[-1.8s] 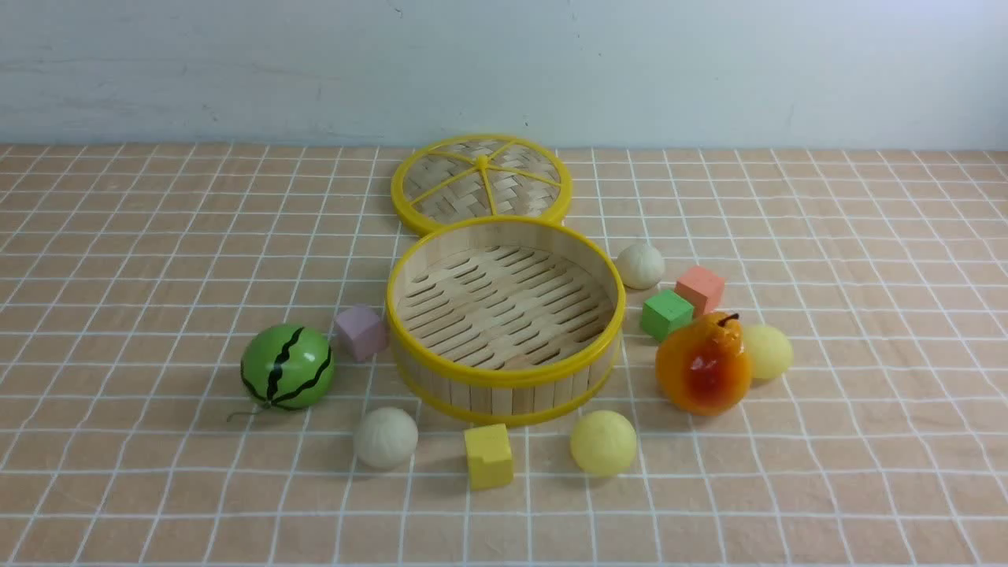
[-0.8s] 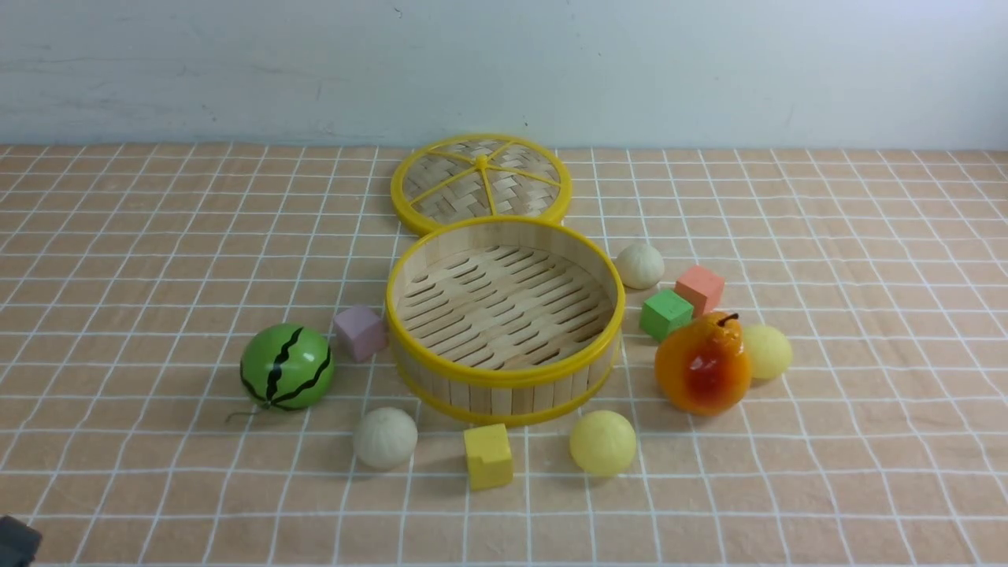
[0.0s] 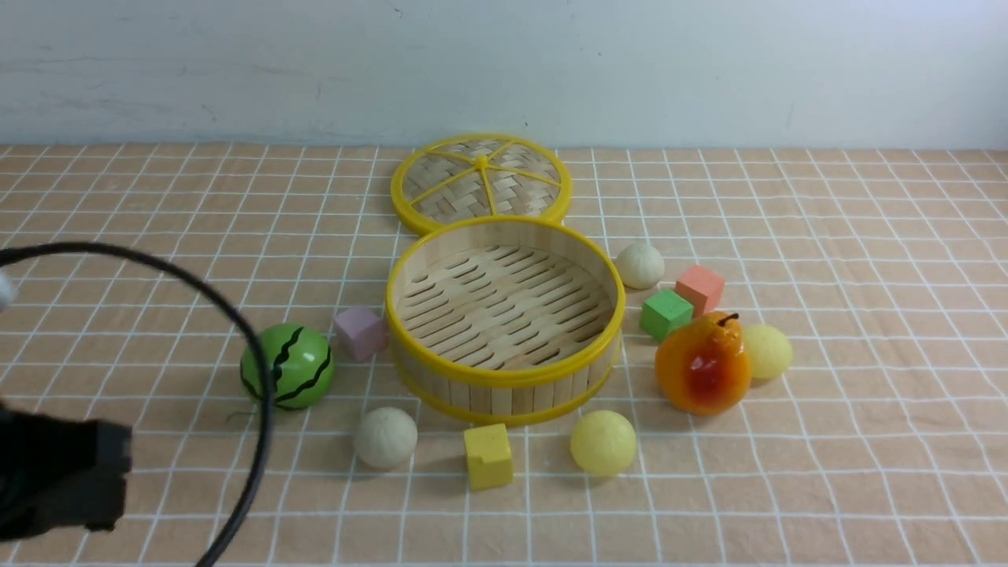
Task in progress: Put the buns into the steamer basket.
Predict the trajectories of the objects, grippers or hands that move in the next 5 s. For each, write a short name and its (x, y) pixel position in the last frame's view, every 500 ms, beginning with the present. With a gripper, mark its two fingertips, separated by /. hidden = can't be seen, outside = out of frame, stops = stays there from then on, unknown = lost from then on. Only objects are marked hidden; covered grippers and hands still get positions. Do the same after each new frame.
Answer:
white bun: (386, 438) (386, 438) (386, 438) (386, 438) (434, 360) (476, 304) (476, 335) stops
robot's left gripper: (115, 489)/(116, 489) (368, 451)/(369, 451) (394, 406)/(428, 415) (392, 407)/(424, 415) (399, 420)/(399, 420) (496, 279)/(498, 279) (465, 260)/(517, 270) (329, 290)/(329, 290) (155, 469)/(155, 469) (180, 521)/(180, 521) (180, 521)/(180, 521)
robot's right gripper: outside outside outside outside outside outside outside outside outside outside (754, 438)/(757, 437)

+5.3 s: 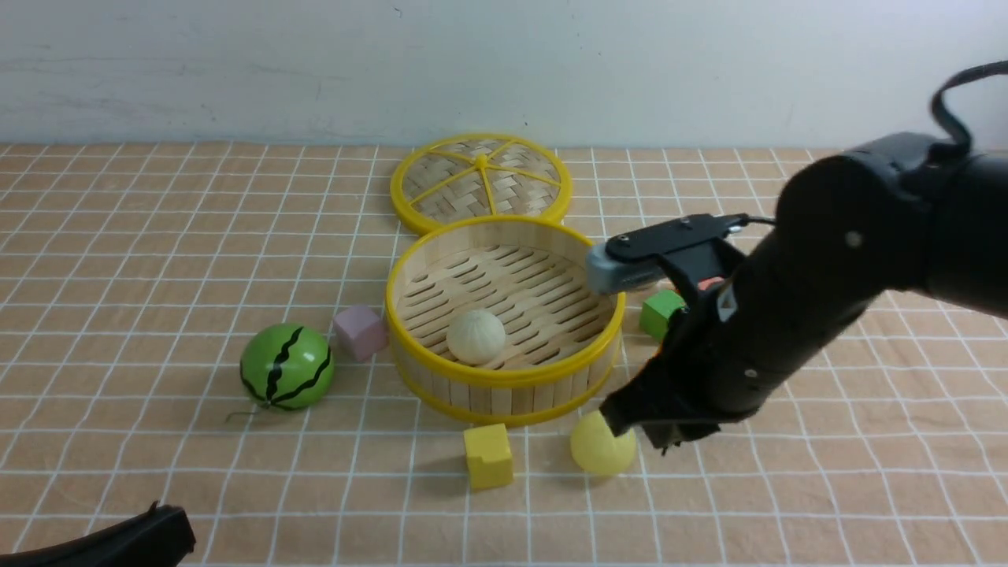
yellow bun: (603, 443) (603, 443) (603, 443) (573, 302) (569, 312) stops
yellow bun: (764, 351) (764, 351) (764, 351) (764, 351) (764, 351) (764, 351) (764, 351) (764, 351) (725, 258) (504, 263) (447, 276)
robot's right gripper: (650, 436)/(661, 431) (578, 442)/(611, 426) (585, 435)/(598, 429) (576, 293)/(578, 292) (557, 308)/(576, 301) (646, 235)/(696, 216) (755, 327)/(783, 326) (741, 333)/(767, 332) (758, 253)/(760, 253) (479, 236)/(481, 236) (428, 278)/(442, 272)

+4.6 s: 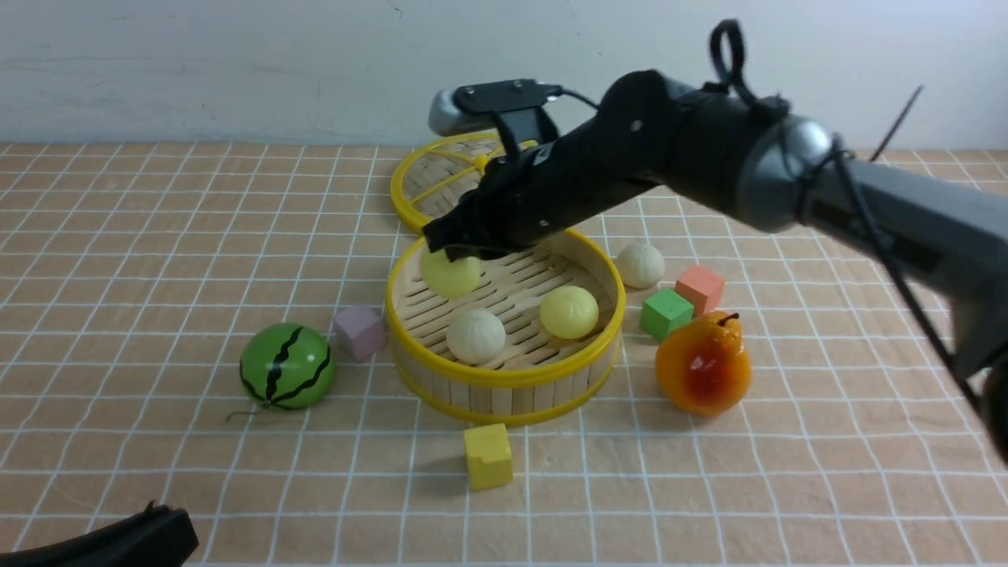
yellow bun: (450, 269) (446, 277) (442, 285) (438, 293) stops
white bun: (639, 265) (639, 265) (639, 265) (639, 265) (639, 265) (639, 229) (570, 241) (524, 276) (522, 282) stops
robot's right gripper: (448, 244)/(450, 243) (422, 279)/(447, 267) (608, 199)/(645, 184) (636, 229)/(663, 225) (628, 243)/(655, 239) (646, 221)/(648, 221) (542, 200)/(544, 200) (502, 248)/(532, 245) (700, 107)/(707, 107) (886, 115)/(887, 115) (965, 165)/(967, 165)

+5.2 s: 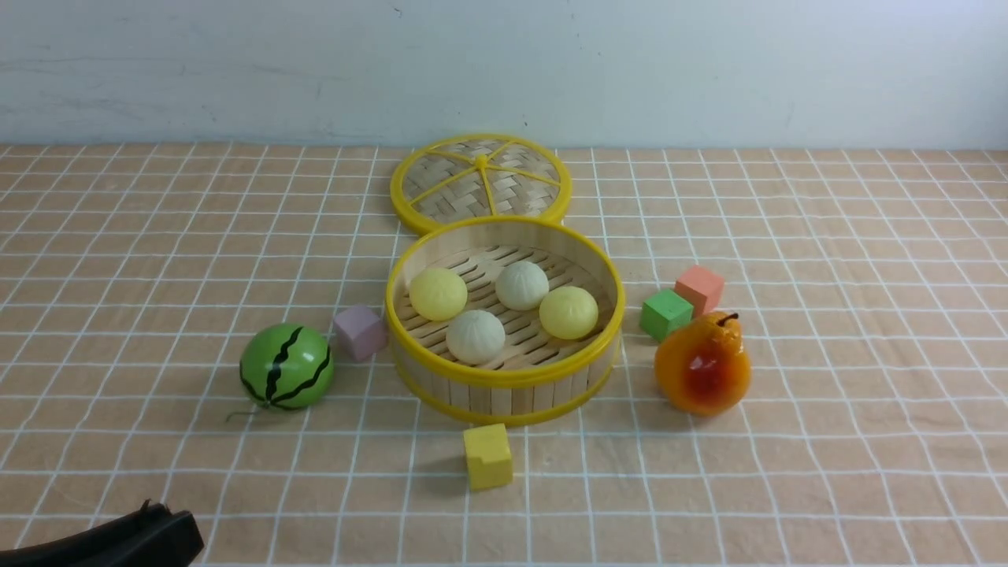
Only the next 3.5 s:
robot's left gripper: (170, 519)/(191, 525) (169, 519)/(192, 525) (169, 519)/(192, 525) (169, 518)/(193, 525) (6, 531)/(6, 531) outside stops

